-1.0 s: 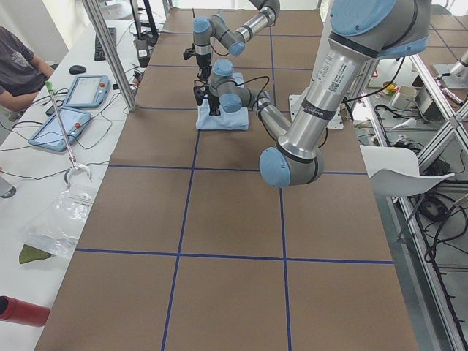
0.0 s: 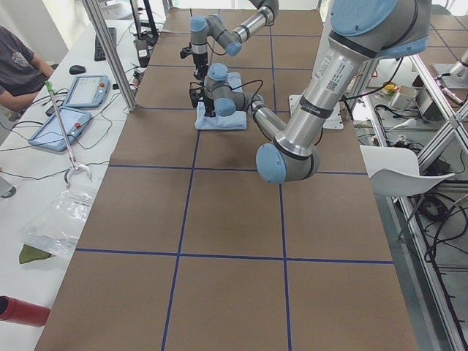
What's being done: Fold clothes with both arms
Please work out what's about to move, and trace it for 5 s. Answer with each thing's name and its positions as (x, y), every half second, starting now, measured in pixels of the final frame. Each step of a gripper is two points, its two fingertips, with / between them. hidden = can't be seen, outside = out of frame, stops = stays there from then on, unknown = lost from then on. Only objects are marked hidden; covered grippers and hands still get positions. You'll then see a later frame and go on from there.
robot's left gripper: (207, 115)/(207, 115) (207, 116)/(206, 114) (205, 123)/(201, 109) (200, 131)/(196, 115) (194, 138)/(192, 122) (194, 140)/(192, 124) (193, 142)/(191, 126) (188, 142)/(186, 126) (176, 158)/(178, 139) (163, 201)/(171, 181) (166, 248)/(178, 224)
robot's right gripper: (203, 86)/(203, 86) (202, 87)/(204, 85) (198, 87)/(205, 80) (202, 88)/(208, 82) (212, 102)/(214, 93) (204, 107)/(204, 97) (192, 104)/(192, 94) (177, 91)/(179, 81) (174, 60)/(175, 50) (187, 31)/(185, 23) (209, 19)/(208, 12)

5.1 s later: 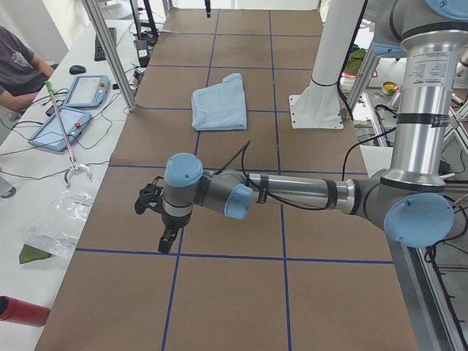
robot's left gripper: (167, 251)/(179, 227) (174, 265)/(186, 240) (181, 270)/(191, 244) (187, 266)/(195, 239) (196, 254)/(202, 227) stops
robot's right gripper: (210, 18)/(209, 11) (224, 17)/(224, 10) (228, 18)/(229, 11) (232, 15)/(234, 7) (236, 9)/(238, 2) (240, 7)/(242, 1) (241, 5)/outside stops

